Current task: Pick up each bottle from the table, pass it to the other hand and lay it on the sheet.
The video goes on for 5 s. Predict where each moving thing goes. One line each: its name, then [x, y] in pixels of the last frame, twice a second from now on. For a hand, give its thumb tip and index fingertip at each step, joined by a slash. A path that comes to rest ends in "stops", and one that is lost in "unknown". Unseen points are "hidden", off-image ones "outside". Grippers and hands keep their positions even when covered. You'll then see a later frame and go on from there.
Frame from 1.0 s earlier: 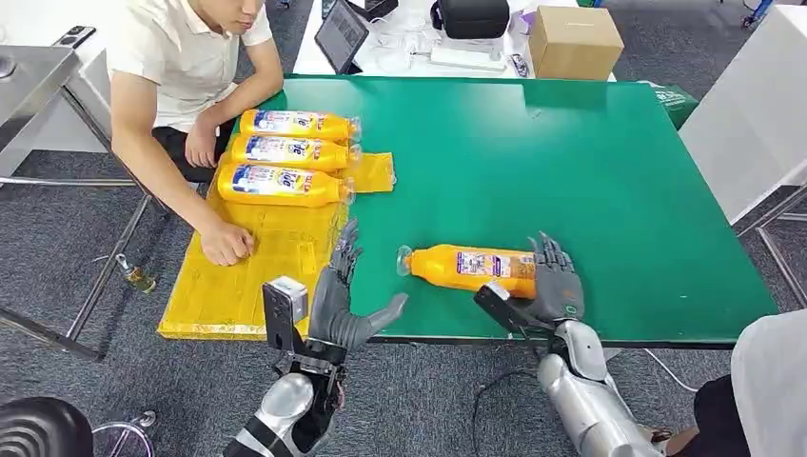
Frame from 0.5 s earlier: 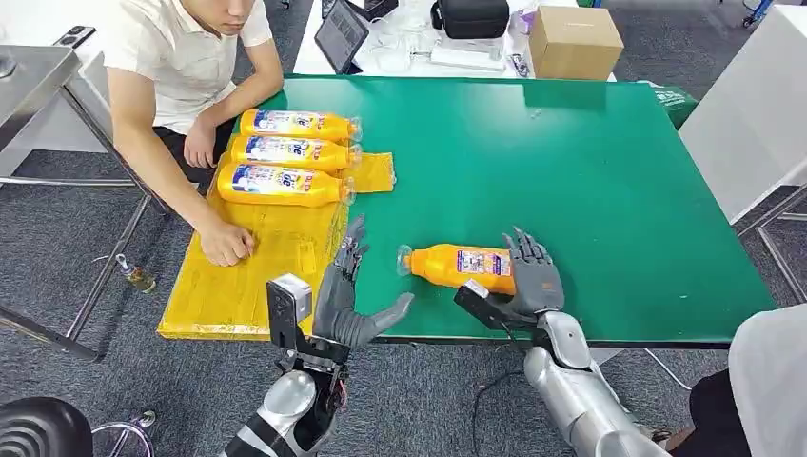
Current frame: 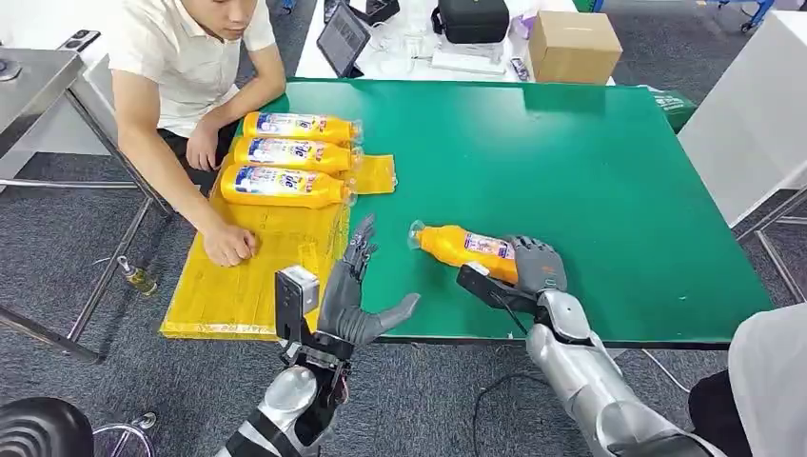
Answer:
orange drink bottle: [475, 254] [478, 250] [439, 263] [400, 276] [374, 284] [365, 283] [352, 277] [327, 267] [301, 253] stops
left robot hand: [417, 297]/[372, 218] [410, 290]/[364, 217] [402, 300]/[356, 233] [394, 309]/[348, 248] [390, 313]/[344, 256] [392, 308]/[345, 254] [393, 298]/[354, 246] [373, 281]/[342, 241] [345, 262]/[312, 235] [325, 258]/[301, 230] [306, 263]/[303, 227]
right robot hand: [494, 278]/[511, 237] [499, 275]/[509, 235] [464, 292]/[471, 246] [429, 308]/[432, 258] [406, 318]/[405, 265] [399, 319]/[396, 266] [385, 325]/[388, 266] [356, 339]/[370, 261] [329, 356]/[351, 265] [327, 355]/[356, 259] [335, 342]/[375, 242]
human hand on the left: [255, 236]/[253, 249] [252, 239]/[251, 251] [251, 238]/[250, 251] [250, 238]/[249, 250] [250, 237]/[248, 250] [250, 237]/[248, 250] [250, 237]/[248, 250] [250, 238]/[248, 251] [223, 225]/[218, 240] [192, 195]/[186, 209] [169, 159]/[165, 170]
second person's hand: outside outside outside outside outside outside outside outside [802, 193]/[797, 216] [762, 171]/[752, 192] [696, 134]/[676, 151]

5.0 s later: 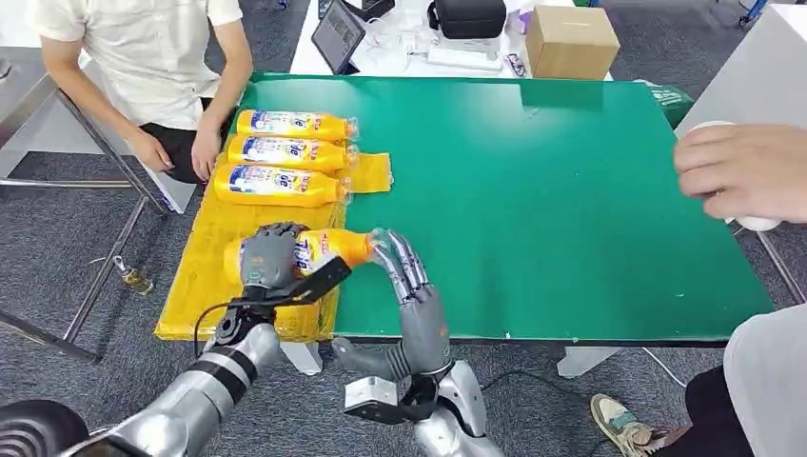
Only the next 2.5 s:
orange drink bottle: [299, 254] [284, 257] [290, 251] [314, 265] stops
left robot hand: [306, 263]/[303, 227] [296, 268]/[292, 230] [306, 268]/[309, 223] [347, 302]/[354, 231] [356, 280]/[344, 206] [362, 273]/[311, 196]
right robot hand: [335, 342]/[375, 242] [333, 332]/[375, 244] [335, 329]/[376, 245] [339, 331]/[383, 246] [339, 337]/[381, 252] [362, 324]/[421, 243]
human hand on the left: [169, 159]/[165, 170] [181, 163]/[178, 175] [190, 165]/[187, 178] [189, 165]/[185, 178] [195, 158]/[192, 172] [296, 75]/[300, 70]
human hand on the right: [213, 164]/[206, 178] [224, 105]/[216, 117] outside outside outside outside
second person's hand: [696, 134]/[676, 151] [726, 128]/[708, 143] [789, 110]/[774, 120] outside outside outside

